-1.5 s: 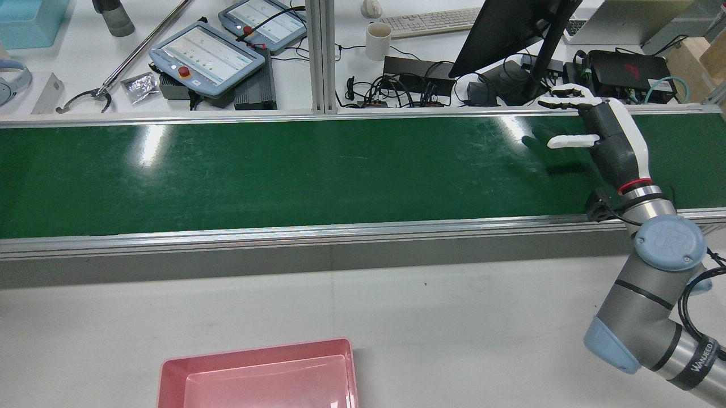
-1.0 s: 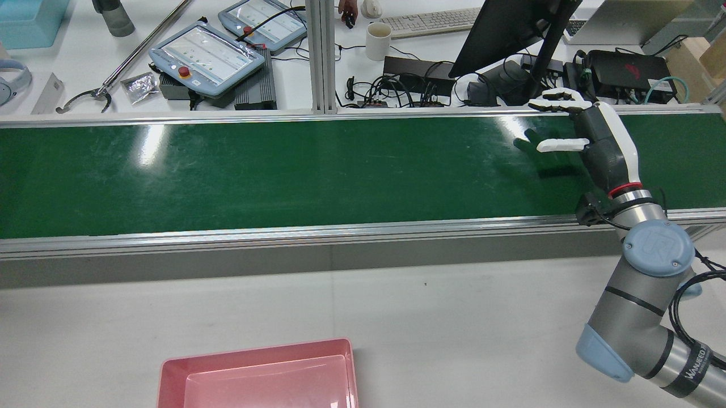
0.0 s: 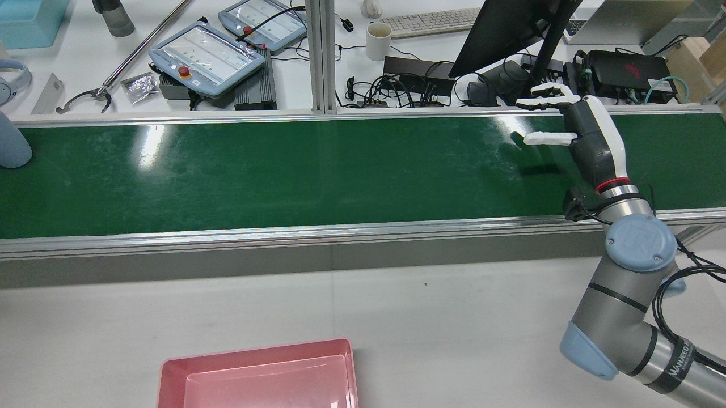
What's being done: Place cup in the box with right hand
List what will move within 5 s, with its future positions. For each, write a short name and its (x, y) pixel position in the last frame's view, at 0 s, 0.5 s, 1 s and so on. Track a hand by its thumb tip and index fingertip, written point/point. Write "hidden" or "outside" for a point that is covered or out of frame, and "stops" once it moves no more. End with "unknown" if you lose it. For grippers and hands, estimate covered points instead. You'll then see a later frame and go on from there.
blue plastic cup: (5, 138) (37, 136) (70, 134) (104, 132) (143, 130) (182, 129) (219, 128) (254, 127) (286, 126) (320, 125) (353, 125)
white and black robot hand: (524, 139)/(517, 102) (545, 134)/(536, 96) (566, 129)/(554, 89) (580, 125)/(567, 85) (579, 124)/(566, 87) (578, 124)/(564, 89) (574, 126)/(560, 93) (569, 132)/(557, 101) (566, 128)/(559, 103) (566, 122)/(560, 98) (571, 116)/(557, 93)

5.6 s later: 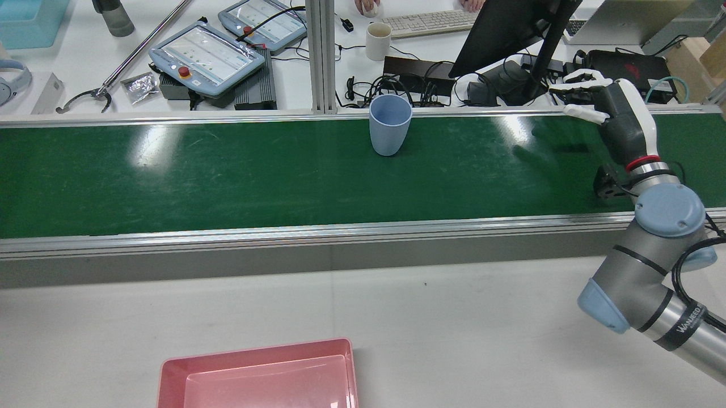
blue plastic cup: (390, 124) (424, 122) (459, 122) (491, 121) (519, 120) (537, 116) (555, 112) (547, 125) (489, 172) (430, 219) (373, 273)
white and black robot hand: (566, 110)/(550, 87) (554, 121)/(544, 93) (549, 127)/(542, 96) (544, 128)/(539, 96) (544, 126)/(541, 95) (550, 121)/(550, 89) (556, 115)/(560, 83) (541, 132)/(544, 94) (483, 196)/(476, 137) (425, 260)/(409, 180) (370, 323)/(348, 233)

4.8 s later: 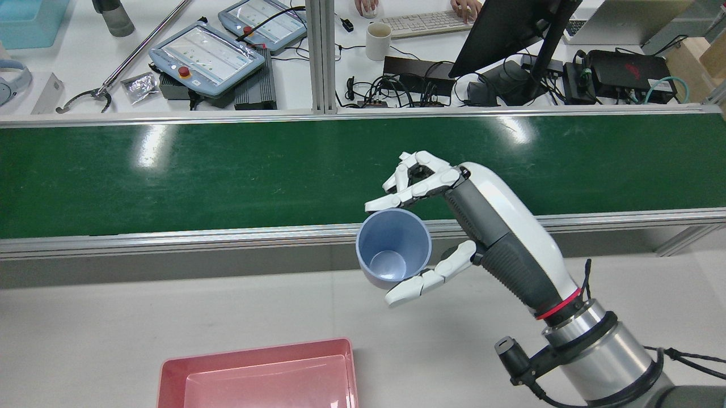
blue plastic cup: (392, 248) (339, 316) (303, 372) (314, 396) (328, 407) (336, 407) stops
white and black robot hand: (388, 300)/(366, 207) (338, 362)/(318, 278) (304, 394)/(283, 328) (311, 348)/(287, 326) (354, 294)/(322, 288) (455, 234)/(408, 192) (519, 151)/(488, 106) (608, 88)/(575, 58) (703, 72)/(660, 42) outside outside
human hand on the right: (455, 11)/(464, 19) (455, 11)/(464, 19) (455, 11)/(464, 19) (455, 11)/(464, 19) (455, 11)/(464, 19) (453, 6)/(461, 11) (451, 1)/(457, 5) stops

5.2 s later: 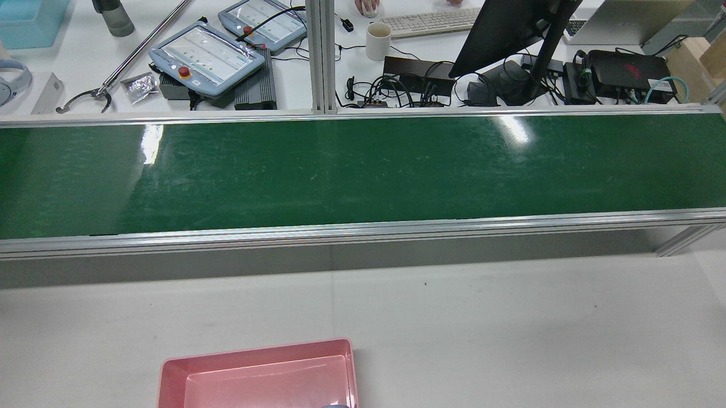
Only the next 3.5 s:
human hand on the left: (380, 5)/(372, 10) (380, 5)/(372, 10) (380, 5)/(372, 10) (380, 5)/(372, 10) (380, 5)/(372, 11) (381, 5)/(373, 10) (372, 5)/(365, 11) (356, 5)/(350, 12)
human hand on the right: (449, 1)/(457, 3) (456, 3)/(463, 7) (456, 6)/(464, 13) (456, 10)/(465, 19) (455, 7)/(462, 14) (451, 2)/(459, 5) stops

